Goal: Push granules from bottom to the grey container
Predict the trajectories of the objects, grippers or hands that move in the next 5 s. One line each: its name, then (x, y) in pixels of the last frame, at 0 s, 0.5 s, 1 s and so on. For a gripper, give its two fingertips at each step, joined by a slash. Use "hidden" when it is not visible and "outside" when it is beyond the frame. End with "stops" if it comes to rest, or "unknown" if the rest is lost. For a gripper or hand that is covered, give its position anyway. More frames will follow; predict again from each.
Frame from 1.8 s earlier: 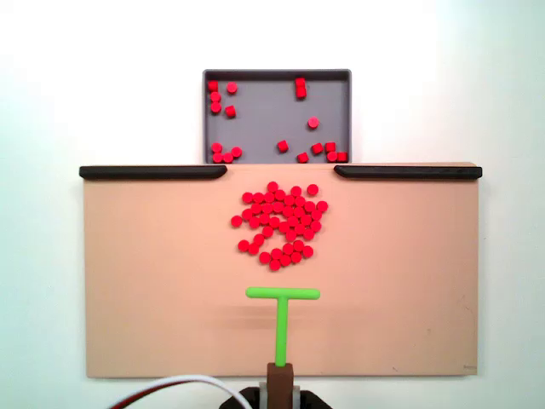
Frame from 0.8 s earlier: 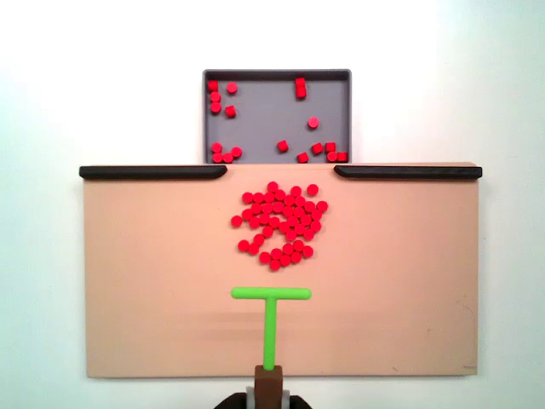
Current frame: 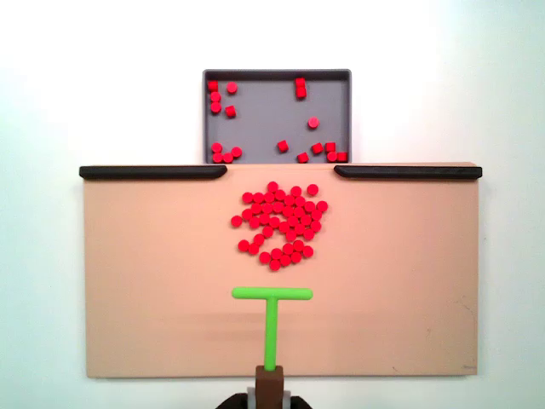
green T-shaped pusher with brown handle: (271, 345) (272, 347) (278, 354) (284, 361) (283, 362) (283, 363) (285, 356) (289, 341) (286, 334) (284, 330) (281, 329)
black robot gripper: (251, 389)/(287, 392) (251, 391)/(287, 394) (259, 398)/(294, 400) (266, 403)/(299, 405) (266, 402)/(298, 405) (266, 401)/(298, 404) (269, 393)/(300, 395) (273, 377)/(304, 379) (271, 369)/(301, 371) (269, 364)/(298, 366) (267, 363)/(295, 365)

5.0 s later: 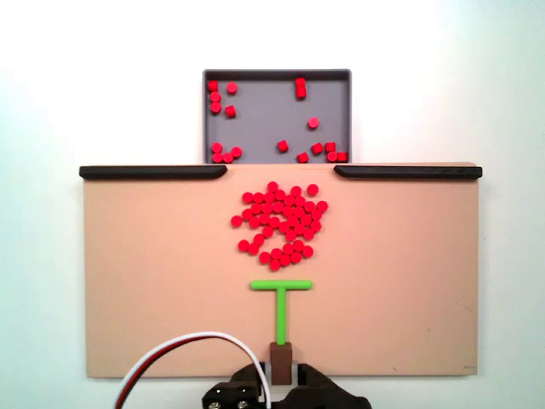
green T-shaped pusher with brown handle: (281, 329) (282, 322) (283, 315) (284, 297) (286, 279) (287, 267) (287, 259) (286, 254) (286, 256) (285, 258) (285, 270)
pile of red granules: (281, 223) (281, 223) (281, 222) (282, 215) (282, 207) (283, 200) (283, 195) stops
black robot gripper: (267, 363)/(295, 365) (269, 355)/(297, 357) (270, 348)/(298, 349) (271, 329)/(299, 331) (272, 311)/(300, 312) (272, 298)/(301, 299) (272, 289)/(301, 290) (272, 285)/(301, 286) (271, 288)/(301, 290) (270, 291)/(300, 293) (269, 305)/(299, 307)

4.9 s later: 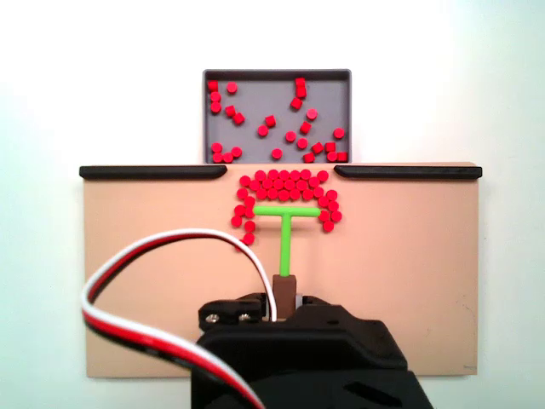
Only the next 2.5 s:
green T-shaped pusher with brown handle: (285, 260) (283, 311) (281, 361) (282, 360) (279, 359) (275, 359)
black robot gripper: (269, 294)/(300, 296) (267, 349)/(298, 350) (264, 403)/(297, 405) (264, 401)/(297, 403) (261, 400)/(294, 402) (258, 400)/(291, 403)

